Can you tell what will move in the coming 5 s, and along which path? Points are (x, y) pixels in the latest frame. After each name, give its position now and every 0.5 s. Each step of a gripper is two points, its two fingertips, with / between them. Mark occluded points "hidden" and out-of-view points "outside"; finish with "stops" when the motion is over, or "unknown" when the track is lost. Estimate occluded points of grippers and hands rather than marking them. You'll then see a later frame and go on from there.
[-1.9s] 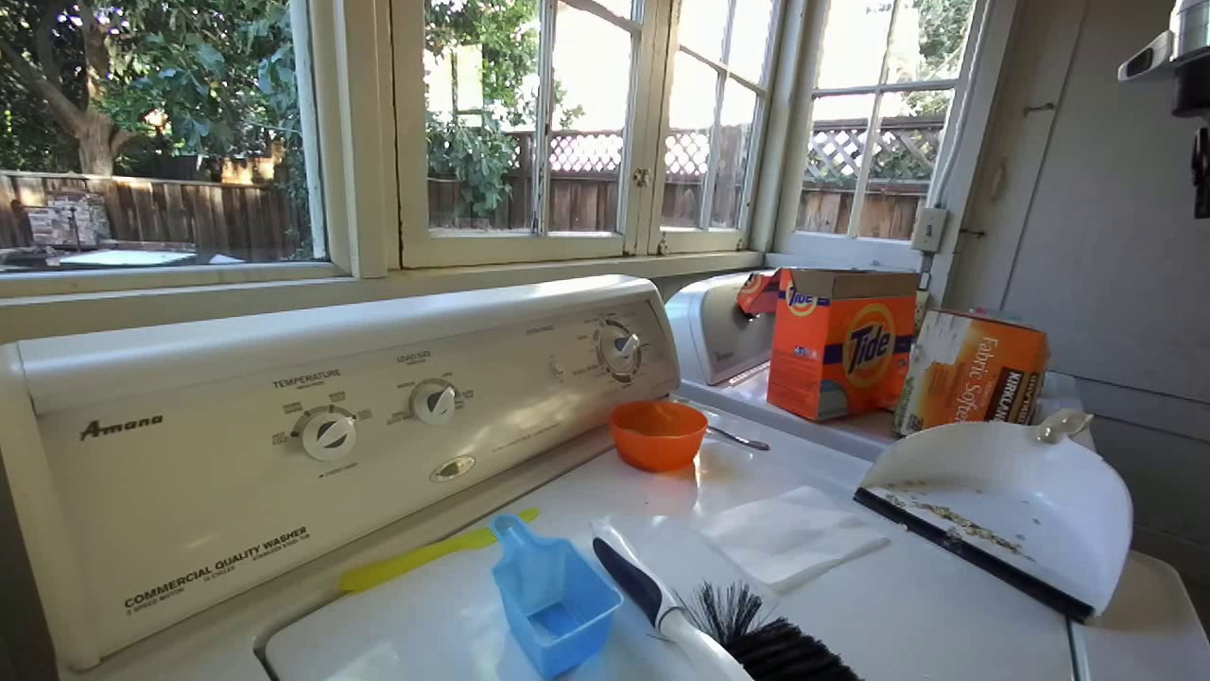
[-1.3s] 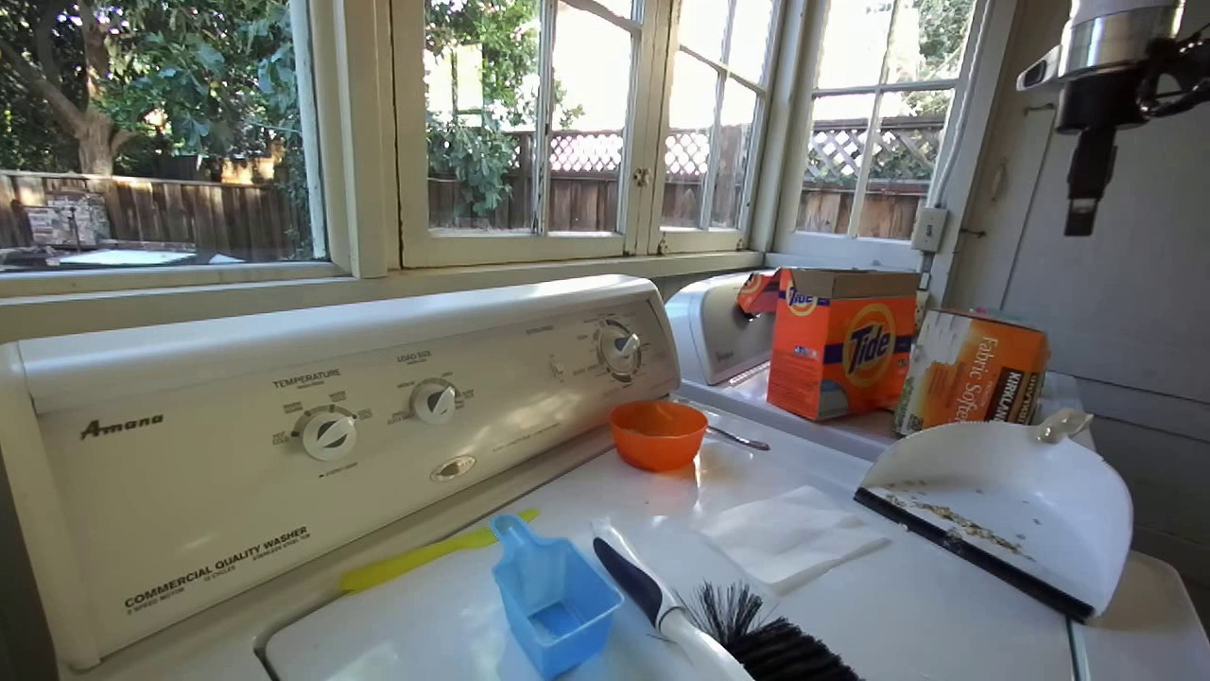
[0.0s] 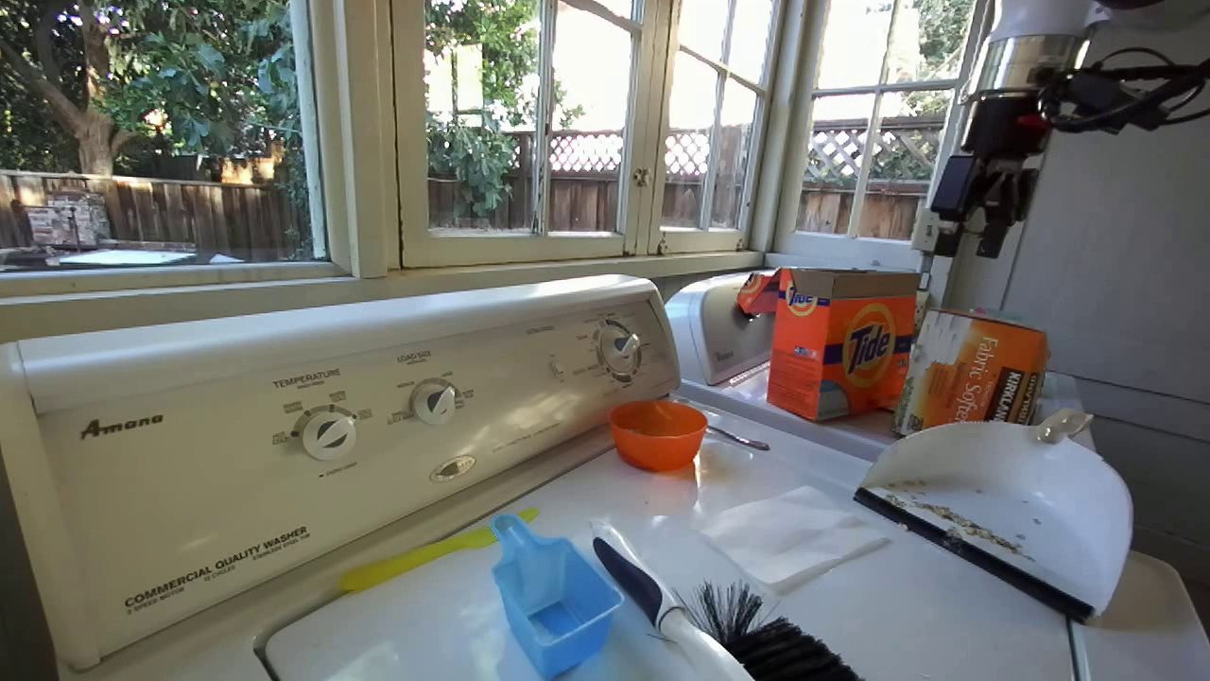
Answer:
gripper: (986, 257)/(947, 258) (923, 281)/(874, 275) (893, 307)/(843, 301) (888, 307)/(835, 298) (848, 343)/(790, 330) (803, 378)/(746, 367) (767, 396)/(711, 387) (757, 411)/(704, 409) (751, 412)/(697, 414) (730, 419)/(689, 420) (707, 430)/(698, 430)

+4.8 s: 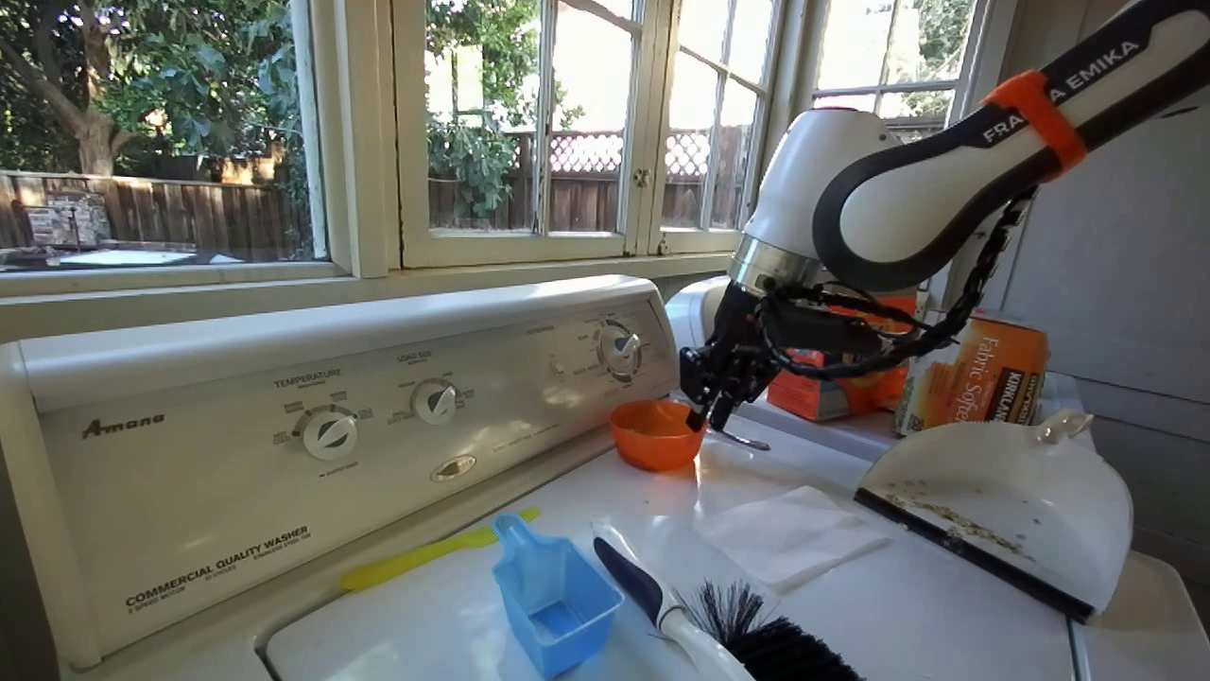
orange bowl: (658, 435) (664, 451) (672, 467) (693, 478) (722, 498) (751, 516) (764, 524) stops
white paper napkin: (790, 535) (790, 535) (791, 536) (800, 537) (818, 542) (824, 547) stops
gripper: (715, 427)/(693, 428) (702, 431)/(700, 432) (702, 441)/(701, 441) (714, 449)/(713, 449) (737, 461)/(736, 462) (766, 480)/(766, 481) (774, 439)/(767, 445) (869, 346)/(839, 337) (943, 313)/(895, 298) (947, 314)/(897, 303) (1009, 318)/(931, 326)

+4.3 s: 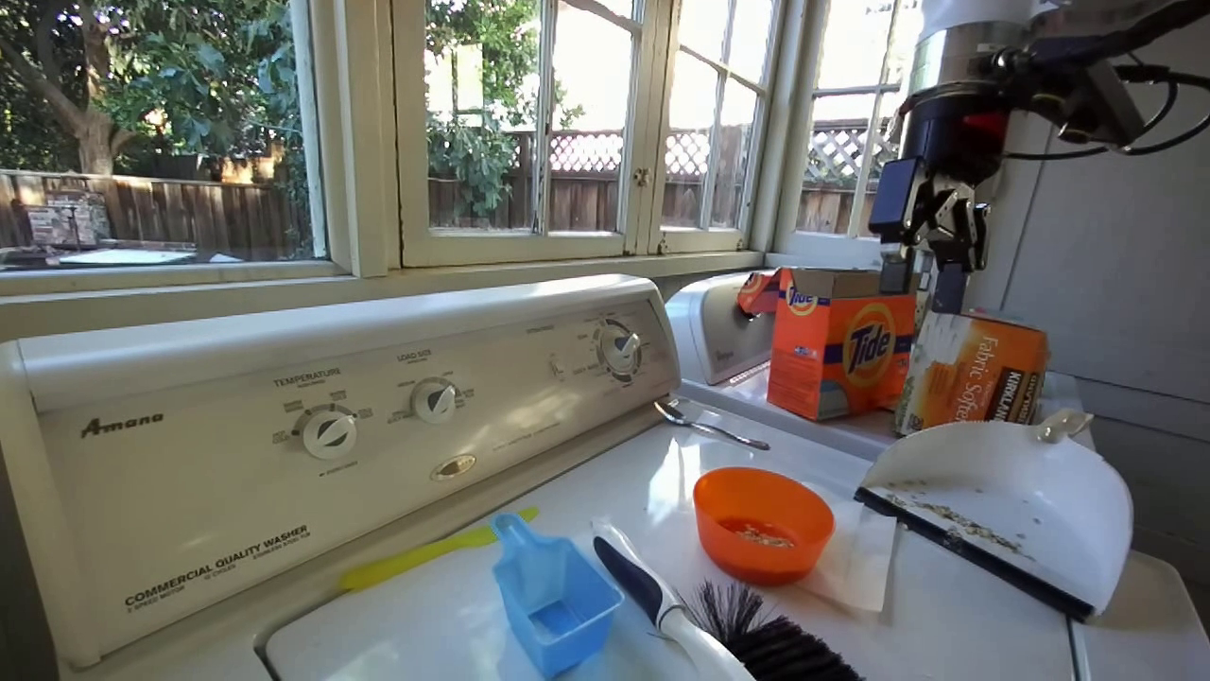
gripper: (943, 314)/(895, 299) (971, 312)/(908, 313) (1047, 332)/(953, 342) (1061, 369)/(952, 369) (1042, 383)/(936, 372) (1011, 388)/(913, 379) (956, 410)/(870, 392) (952, 432)/(869, 410) (953, 450)/(870, 426) (955, 463)/(872, 439) (959, 468)/(881, 445)

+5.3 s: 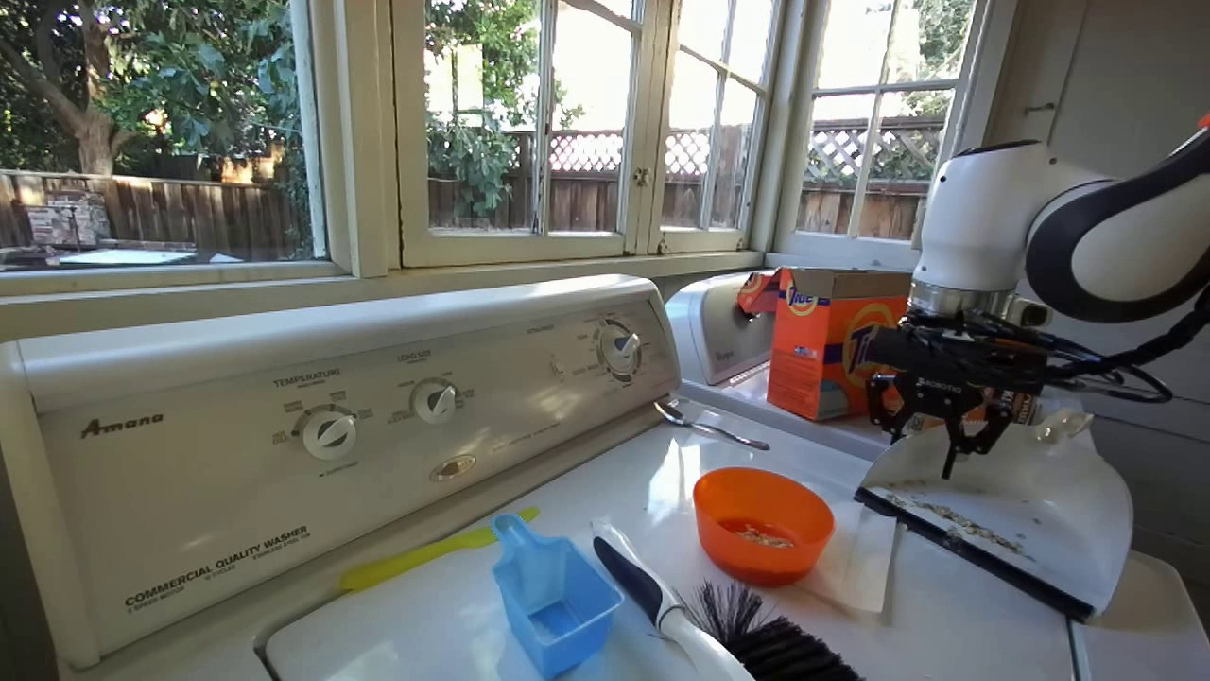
white dustpan: (1002, 507) (1013, 506) (1024, 505) (1040, 507) (1059, 508) (1071, 491) (1067, 449) (1044, 416) (1011, 409) (977, 401) (953, 397)
fabric softener box: (966, 382) (960, 381) (954, 380) (943, 379) (937, 378) (936, 378) (935, 378) (933, 378) stops
gripper: (945, 474)/(893, 459) (930, 474)/(906, 467) (922, 472)/(912, 469) (924, 474)/(919, 472) (940, 480)/(936, 479) (948, 463)/(944, 462) (948, 426)/(944, 426) (926, 395)/(922, 394) (890, 378)/(886, 377) (864, 372)/(861, 371) (864, 371)/(860, 370)

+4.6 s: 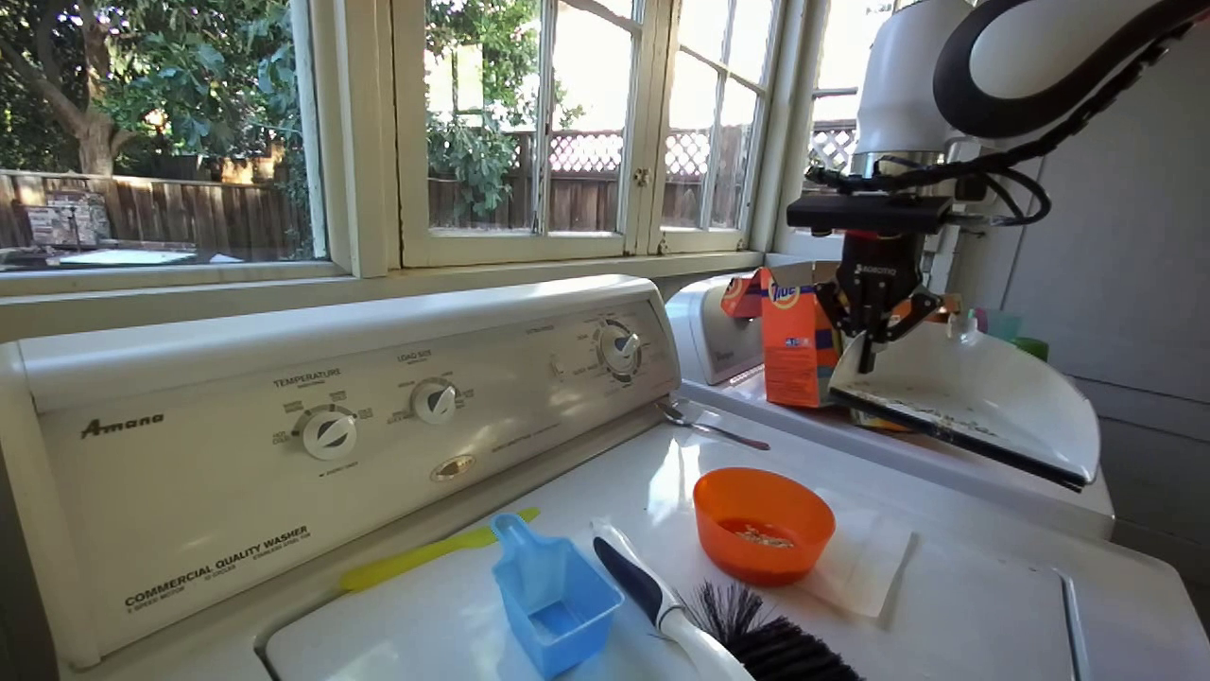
white dustpan: (970, 399) (949, 397) (929, 395) (907, 395) (877, 399) (840, 401) (812, 397) (789, 390) (775, 380) (767, 373) (758, 368)
gripper: (864, 372)/(860, 371) (863, 371)/(860, 370) (853, 362)/(850, 361) (837, 362)/(834, 361) (812, 368)/(810, 367) (781, 369)/(779, 367) (754, 361)/(752, 359) (734, 345)/(732, 343) (721, 334)/(719, 333) (714, 322)/(711, 321) (705, 319)/(703, 317)

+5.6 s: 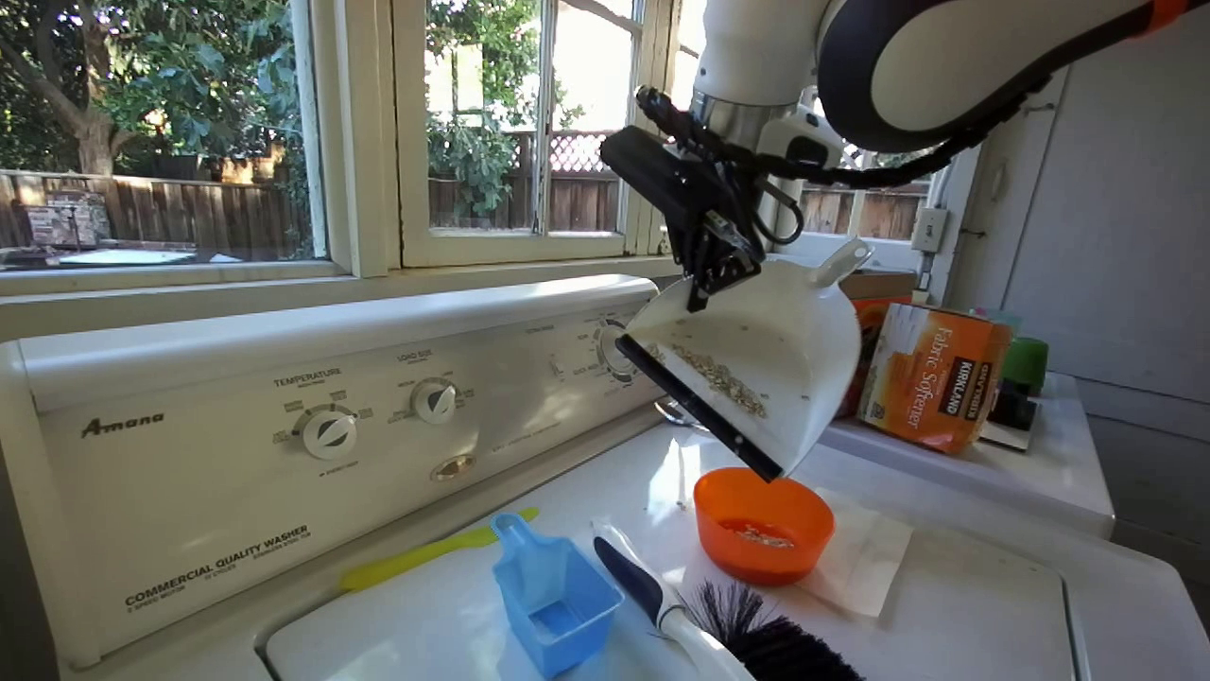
white dustpan: (745, 359) (743, 356) (744, 354) (745, 352) (746, 351) (749, 345) (753, 334) (758, 328) (764, 322) (759, 315) (754, 312)
gripper: (695, 307)/(693, 305) (691, 300)/(689, 297) (690, 293)/(688, 291) (689, 293)/(687, 290) (686, 292)/(683, 290) (685, 283)/(682, 280) (686, 272)/(683, 269) (691, 265)/(688, 263) (692, 263)/(689, 260) (687, 253)/(684, 251) (683, 250)/(680, 248)

